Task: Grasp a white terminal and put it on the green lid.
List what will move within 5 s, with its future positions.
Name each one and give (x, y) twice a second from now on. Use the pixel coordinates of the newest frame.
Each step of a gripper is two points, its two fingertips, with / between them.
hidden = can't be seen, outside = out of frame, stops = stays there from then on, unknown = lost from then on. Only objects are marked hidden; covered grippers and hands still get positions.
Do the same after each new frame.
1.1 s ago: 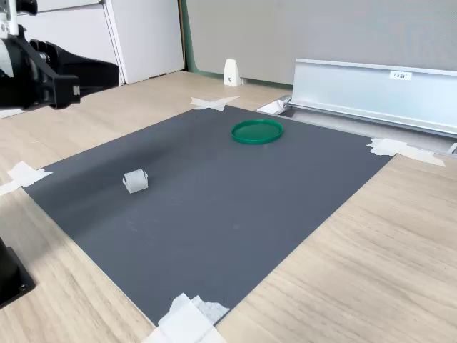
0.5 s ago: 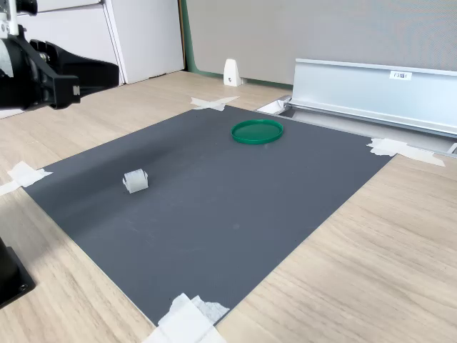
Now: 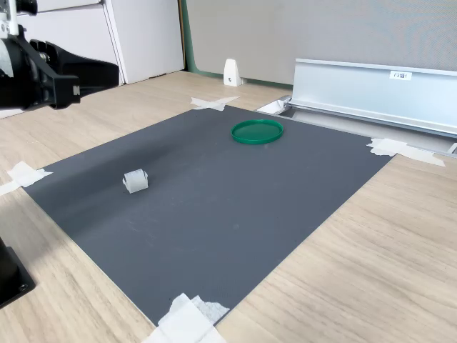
white terminal: (136, 181) (136, 181) (136, 181) (136, 181) (136, 181) (136, 181) (136, 181) (136, 181) (137, 180) (142, 179) (166, 164)
gripper: (115, 72)/(115, 72) (115, 72)/(115, 72) (115, 71)/(115, 71) (108, 43)/(108, 43) (109, 84)/(109, 84) (89, 133)/(95, 134) (74, 129)/(119, 145) (101, 150)/(147, 166) (117, 163)/(160, 180) (120, 177)/(153, 191) (144, 160)/(150, 162)

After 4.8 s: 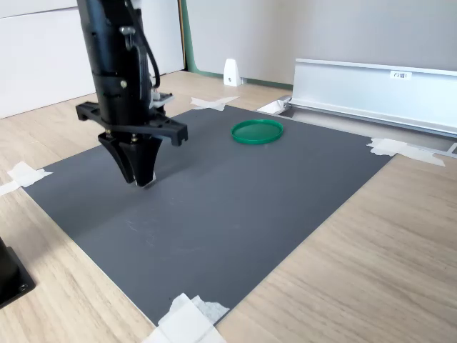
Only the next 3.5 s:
white terminal: (144, 178) (199, 143) (254, 109) (255, 118) (255, 124) stops
gripper: (138, 179)/(145, 182) (189, 101)/(195, 102) (253, 106)/(258, 107) (253, 121)/(263, 122) (248, 114)/(290, 122) (241, 37)/(243, 37) outside (94, 32)/(94, 32)

